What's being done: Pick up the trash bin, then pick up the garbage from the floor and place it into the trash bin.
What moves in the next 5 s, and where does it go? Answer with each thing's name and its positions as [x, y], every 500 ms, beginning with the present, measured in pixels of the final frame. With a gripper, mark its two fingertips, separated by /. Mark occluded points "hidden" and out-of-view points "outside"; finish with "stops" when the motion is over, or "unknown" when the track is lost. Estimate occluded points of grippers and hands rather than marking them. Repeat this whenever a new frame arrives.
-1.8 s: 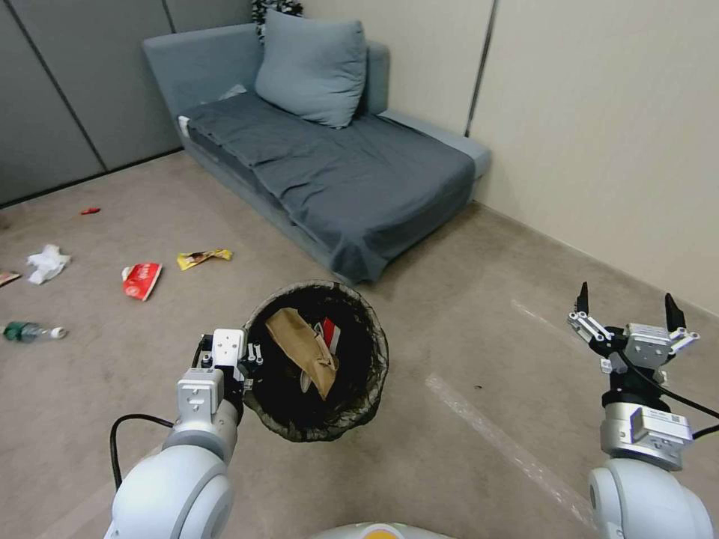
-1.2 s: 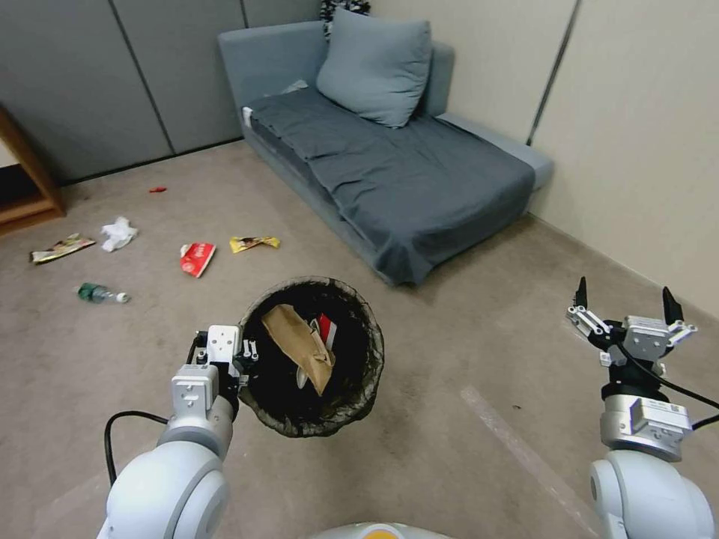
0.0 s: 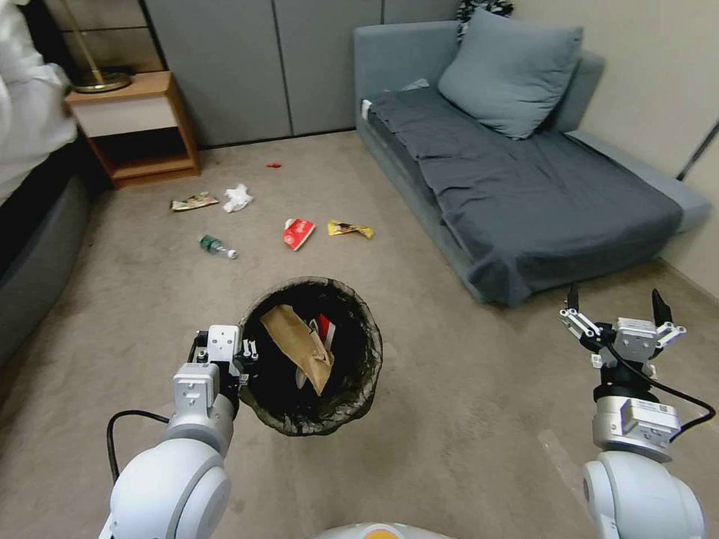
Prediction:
yellow snack wrapper: [351, 229] [391, 229] [429, 232] [431, 232] [431, 232] [433, 240] [435, 247] [438, 258] [441, 275] [447, 298] [454, 327]
crushed red paper cup: [298, 234] [340, 229] [376, 228] [379, 228] [379, 228] [380, 235] [381, 243] [381, 253] [381, 268] [383, 292] [385, 319]
robot's right gripper: [655, 292]/[576, 283] [651, 292]/[573, 283] [650, 293]/[572, 285] [646, 298]/[568, 290] [636, 308]/[558, 301] [631, 304]/[554, 299] [627, 304]/[550, 300] [624, 304]/[548, 300] [625, 306]/[549, 303] [623, 305]/[548, 302] [618, 305]/[544, 303]

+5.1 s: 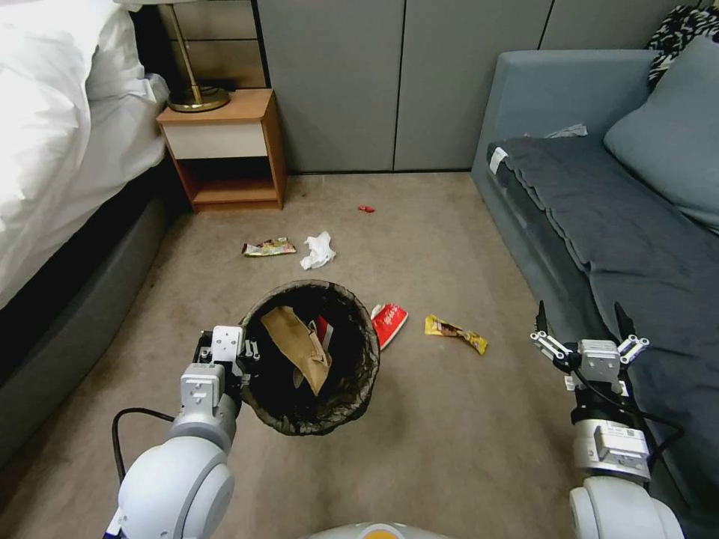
yellow snack wrapper: [455, 332] [464, 372] [473, 409] [475, 417] [475, 417] [475, 417] [475, 417] [475, 417] [473, 419] [472, 421] [459, 387]
crushed red paper cup: [385, 325] [388, 363] [389, 400] [390, 408] stops
robot's right gripper: [617, 305]/[543, 303] [614, 306]/[541, 305] [613, 306]/[540, 305] [593, 327]/[529, 322] [506, 356]/[461, 368] [485, 390]/[448, 405] [516, 404]/[483, 424] [511, 400]/[479, 419] [498, 400]/[468, 417] [485, 416]/[473, 423] [461, 414]/[461, 414]

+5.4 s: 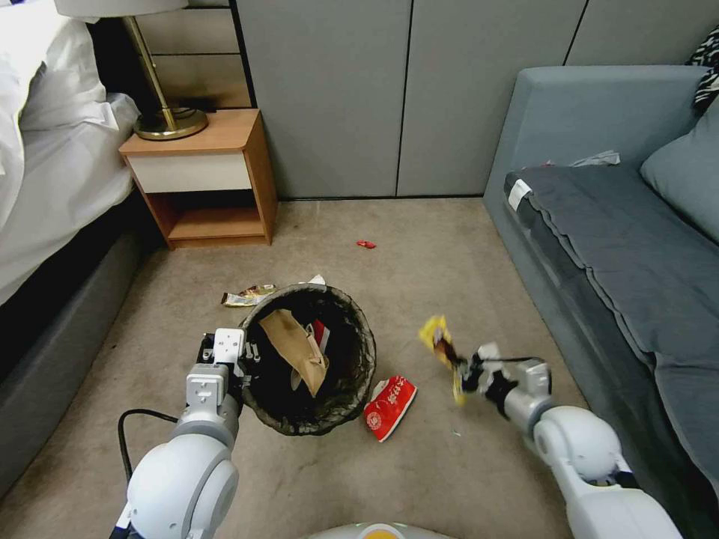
yellow snack wrapper: [446, 354] [459, 271] [416, 270] [342, 352] [323, 390] [323, 373] [317, 370] [309, 384] [308, 390] stops
robot's right gripper: [449, 366]/[449, 366] [474, 265]/[474, 265] [433, 254]/[433, 254] [357, 355]/[357, 355] [333, 398]/[333, 398] [339, 371]/[339, 371] [326, 359]/[326, 359] [336, 340]/[326, 370] [372, 292]/[343, 341] [423, 242]/[381, 275] [501, 217]/[446, 238]

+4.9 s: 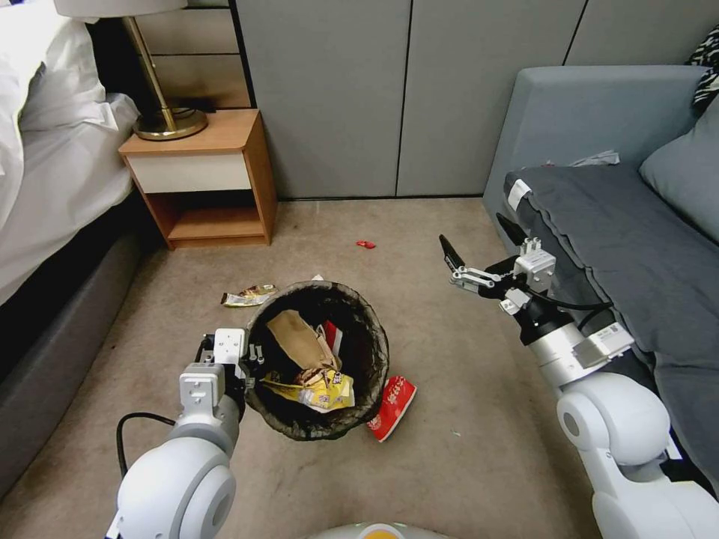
black-lined trash bin: [316, 360] [302, 361] [291, 373] [293, 372] [294, 372] [297, 373] [301, 371] stops
yellow snack wrapper: [315, 390] [303, 391] [293, 403] [294, 402] [295, 402] [299, 402] [302, 401] stops
crushed red paper cup: [390, 408] [390, 408] [390, 408] [390, 408] [390, 408] [390, 408] [390, 408] [390, 408] [390, 407] [395, 405] [403, 401]
robot's left gripper: [253, 331]/[253, 331] [238, 328]/[239, 328] [225, 343]/[226, 343] [227, 342]/[227, 342] [228, 342]/[228, 342] [232, 342]/[232, 342] [235, 340]/[235, 340] stops
robot's right gripper: [496, 216]/[441, 239] [502, 239]/[448, 255] [475, 275]/[429, 286] [442, 331]/[404, 328] [406, 356]/[371, 344] [405, 372]/[372, 355] [415, 385]/[383, 367] [405, 400]/[372, 383] [404, 403]/[375, 391] [402, 394]/[391, 391] [401, 392]/[400, 392]

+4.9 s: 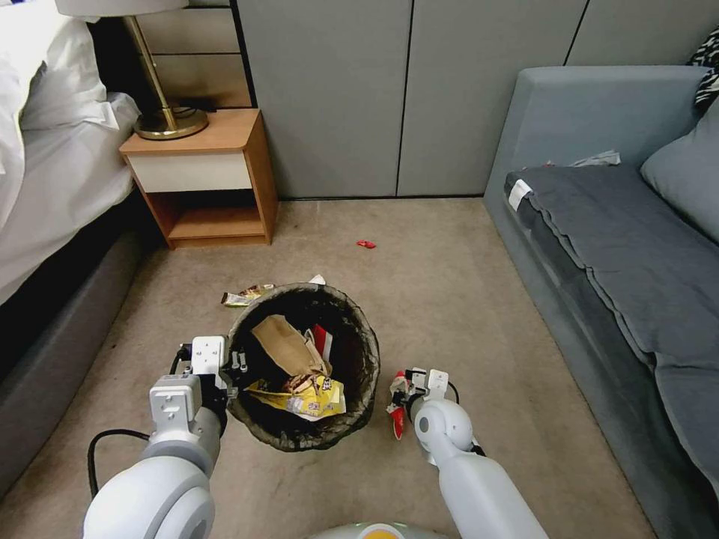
yellow snack wrapper: [303, 396] [304, 397] [304, 398] [304, 398] [304, 399] [304, 399] [298, 398] [290, 385] [290, 366] [294, 364] [302, 363]
crushed red paper cup: [400, 403] [414, 364] [426, 282] [362, 302] [319, 327] [302, 335] [308, 356] [323, 377] [331, 367] [334, 365] [339, 364]
robot's right gripper: [399, 392]/[399, 392] [420, 367]/[420, 367] [426, 278]/[426, 278] [366, 266]/[366, 266] [320, 346]/[320, 346] [300, 334]/[299, 334] [313, 315]/[302, 336] [329, 305]/[303, 352] [364, 253]/[326, 294] [575, 186]/[507, 195] [674, 263]/[588, 255]

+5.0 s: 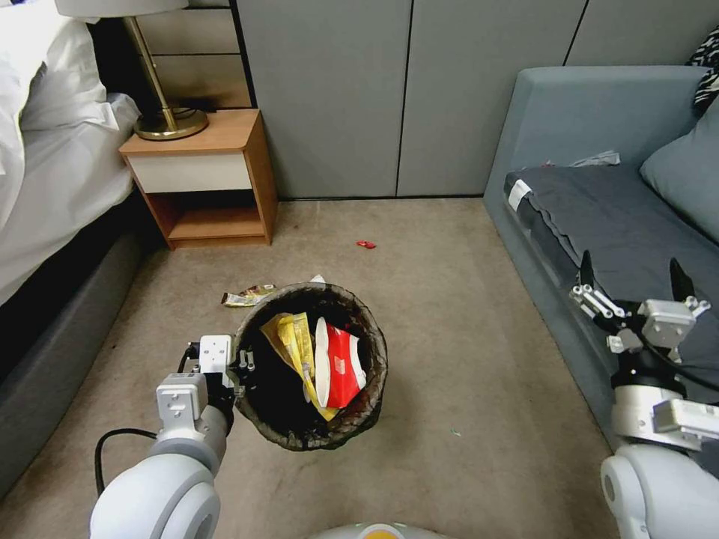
robot's right gripper: [674, 263]/[588, 255] [633, 263]/[554, 259] [623, 265]/[546, 262] [616, 260]/[540, 259] [614, 260]/[538, 259] [608, 263]/[533, 262] [607, 266]/[533, 265] [603, 267]/[529, 266] stops

